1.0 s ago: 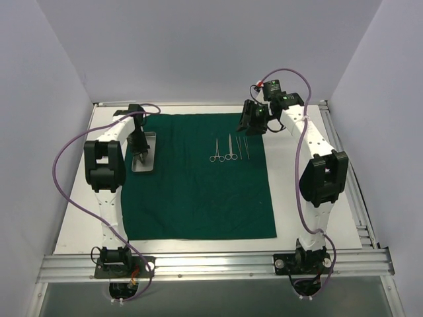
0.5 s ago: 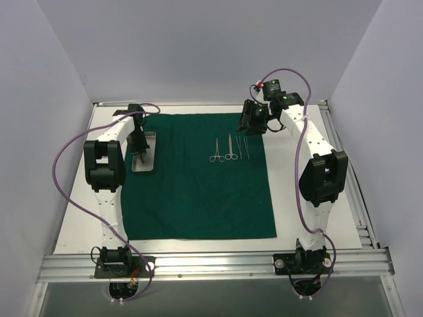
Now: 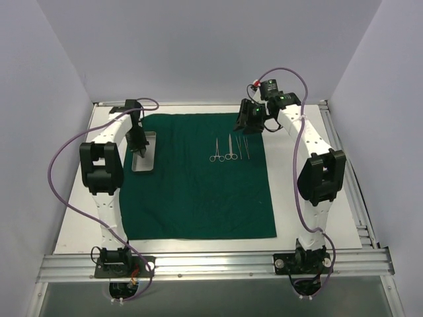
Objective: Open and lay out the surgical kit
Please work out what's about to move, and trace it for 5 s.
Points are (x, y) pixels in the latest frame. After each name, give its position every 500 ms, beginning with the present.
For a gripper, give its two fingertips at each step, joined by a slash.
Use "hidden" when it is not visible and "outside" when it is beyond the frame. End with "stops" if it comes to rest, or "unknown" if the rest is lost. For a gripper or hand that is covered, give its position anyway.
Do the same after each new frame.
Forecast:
slender silver scalpel handle: (141, 151) (143, 146) (162, 144) (170, 145) (175, 146) (178, 150) (178, 153) (187, 151) (197, 147) (203, 147) (204, 150)
robot's left gripper: (143, 157)/(143, 157) (145, 154)/(145, 154) (164, 160)/(164, 160) (174, 160)/(174, 160) (177, 161)/(177, 161) (178, 162)/(178, 162) (178, 161)/(180, 161) (162, 160)/(175, 155) (144, 161)/(157, 155) (145, 162)/(158, 157) (147, 164)/(159, 158)
robot's right gripper: (233, 130)/(240, 133) (223, 129)/(230, 131) (191, 134)/(198, 136) (177, 139)/(185, 141) (174, 145)/(181, 146) (172, 147)/(173, 147) (173, 150)/(173, 150) (183, 151)/(183, 151) (194, 140)/(194, 140) (200, 142)/(200, 142) (200, 147)/(200, 147)

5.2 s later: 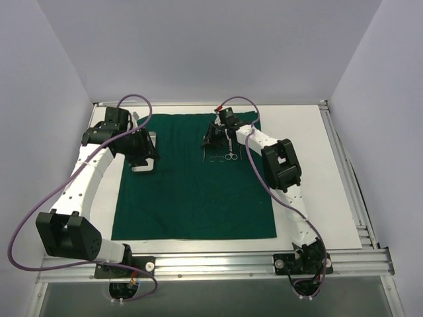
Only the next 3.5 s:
robot's right gripper: (201, 146)/(201, 146) (200, 146)/(202, 146) (199, 145)/(202, 146) (204, 149)/(208, 149) (206, 155)/(210, 156) (202, 158)/(204, 159) (201, 158)/(204, 159) (198, 148)/(217, 148)

